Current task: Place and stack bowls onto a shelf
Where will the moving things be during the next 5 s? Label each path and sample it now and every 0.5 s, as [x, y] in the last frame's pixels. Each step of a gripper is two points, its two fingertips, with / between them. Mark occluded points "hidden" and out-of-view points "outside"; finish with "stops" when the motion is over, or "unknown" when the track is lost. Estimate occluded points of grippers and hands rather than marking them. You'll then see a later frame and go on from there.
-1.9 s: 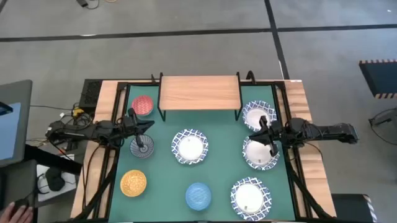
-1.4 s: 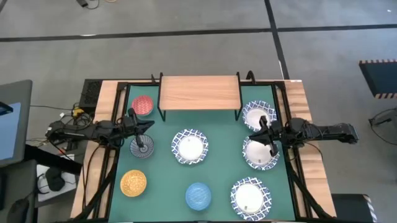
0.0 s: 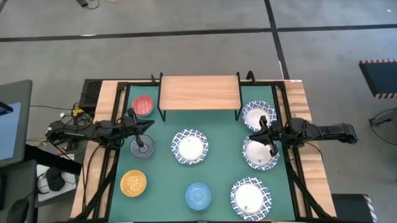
red patterned bowl: [142, 106] [142, 106] [142, 106] [142, 106] [142, 106] [142, 106] [142, 106] [142, 106] [142, 104] [137, 92] [155, 84]
robot's left gripper: [154, 121]/[154, 121] [149, 111]/[149, 111] [141, 93]/[141, 93] [150, 85]/[151, 86] [132, 76]/[138, 76] [133, 84]/[140, 86] [134, 94]/[138, 97] [137, 101]/[139, 104] [136, 102]/[137, 103] [129, 87]/[129, 87] [146, 55]/[146, 55]
robot's right gripper: [250, 139]/[249, 137] [249, 126]/[249, 125] [268, 93]/[269, 93] [255, 101]/[255, 101] [249, 100]/[250, 100] [240, 106]/[244, 106] stops

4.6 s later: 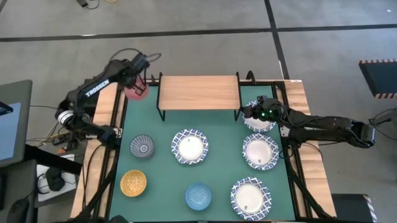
red patterned bowl: [136, 90] [160, 83] [175, 81] [176, 86] stops
robot's left gripper: [128, 81]/[128, 81] [152, 57]/[152, 57] [170, 81]/[171, 81] [168, 82]/[170, 84] [164, 70]/[169, 75] [165, 69]/[171, 73] [168, 81]/[174, 85] [169, 117]/[171, 123] [174, 150]/[175, 156] [176, 163]/[177, 169] [183, 174]/[184, 181]
robot's right gripper: [239, 108]/[242, 108] [239, 108]/[242, 108] [238, 108]/[240, 109] [242, 105]/[245, 104] [237, 121]/[238, 118] [236, 113]/[238, 111] [235, 113]/[237, 112] [230, 140]/[232, 138] [211, 171]/[214, 167] [203, 188]/[208, 181] [208, 188]/[210, 185]

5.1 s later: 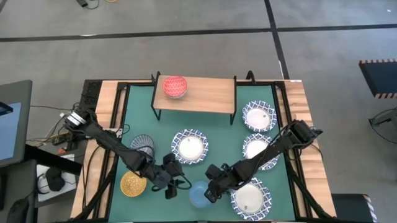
blue bowl: [201, 195] [206, 185] [201, 176] [197, 162] [191, 122] [180, 88] [174, 83] [173, 85] stops
robot's left gripper: [185, 176]/[186, 182] [192, 171]/[192, 177] [196, 158]/[197, 164] [195, 149]/[196, 150] [189, 111]/[189, 111] [170, 68]/[170, 68] [166, 76]/[168, 77] [159, 76]/[163, 79] [155, 74]/[159, 78] [146, 113]/[148, 118] [132, 134]/[135, 137]
robot's right gripper: [209, 186]/[210, 185] [213, 174]/[213, 174] [208, 161]/[209, 161] [204, 148]/[205, 148] [213, 132]/[217, 126] [228, 112]/[232, 107] [229, 110]/[234, 105] [229, 110]/[233, 105] [215, 114]/[220, 109] [179, 140]/[183, 135] [156, 144]/[160, 140]

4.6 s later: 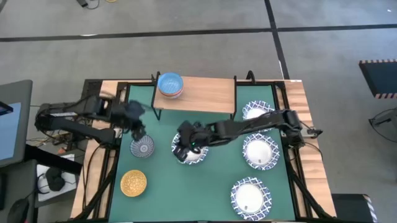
gray striped bowl: [142, 146] [144, 146] [146, 146] [148, 146] [150, 149] [159, 146] [162, 143] [164, 144] [164, 144] [163, 135] [165, 96]
robot's left gripper: [143, 123]/[146, 127] [132, 134]/[135, 137] [128, 138]/[131, 140] [129, 139]/[131, 142] [137, 143]/[140, 145] [144, 138]/[146, 140] [157, 131]/[160, 134] [157, 129]/[159, 133] [159, 132]/[160, 135] [160, 128]/[160, 128] [154, 77]/[154, 77]
robot's right gripper: [174, 145]/[178, 140] [153, 144]/[157, 140] [151, 143]/[157, 138] [157, 145]/[161, 142] [158, 145]/[159, 145] [168, 136]/[168, 136] [172, 130]/[172, 129] [173, 131]/[174, 131] [170, 128]/[170, 128] [170, 126]/[171, 124] [196, 101]/[201, 94]

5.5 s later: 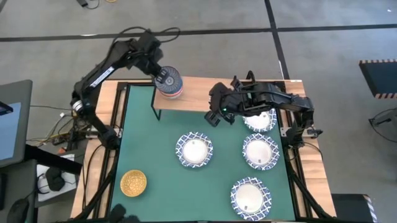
yellow bowl: [133, 183] [133, 183] [133, 183] [133, 183] [133, 183] [133, 183] [138, 181] [150, 151] [164, 94] [169, 75] [171, 75]
robot's left gripper: [159, 72]/[160, 72] [163, 77]/[165, 79] [149, 79]/[153, 83] [140, 140]/[141, 145] [136, 160]/[137, 165] [138, 170]/[138, 175] [139, 172]/[139, 172] [148, 146]/[148, 146] [157, 79]/[157, 80] [162, 68]/[163, 69] [166, 71]/[168, 73]
robot's right gripper: [212, 102]/[216, 97] [212, 100]/[217, 94] [198, 117]/[202, 111] [180, 154]/[183, 148] [176, 175]/[179, 170] [177, 177]/[181, 172] [181, 177]/[185, 172] [198, 159]/[201, 155] [213, 143]/[217, 139] [222, 143]/[225, 140] [223, 138]/[226, 134]

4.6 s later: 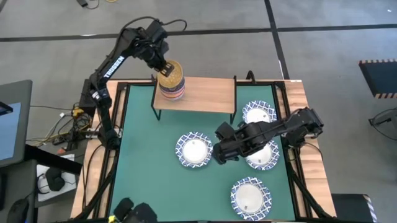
robot's left gripper: [163, 69]/[163, 69] [165, 70]/[168, 72] [161, 66]/[166, 69] [155, 62]/[159, 65] [157, 68]/[161, 72] [155, 68]/[160, 71] [158, 70]/[163, 73] [174, 69]/[178, 74] [168, 78]/[172, 83] [169, 71]/[172, 76] [161, 70]/[165, 74]
robot's right gripper: [223, 142]/[226, 138] [223, 138]/[227, 134] [224, 134]/[228, 129] [201, 90]/[205, 86] [193, 78]/[196, 76] [186, 83]/[189, 80] [190, 86]/[192, 83] [191, 85]/[194, 82] [202, 79]/[205, 76] stops

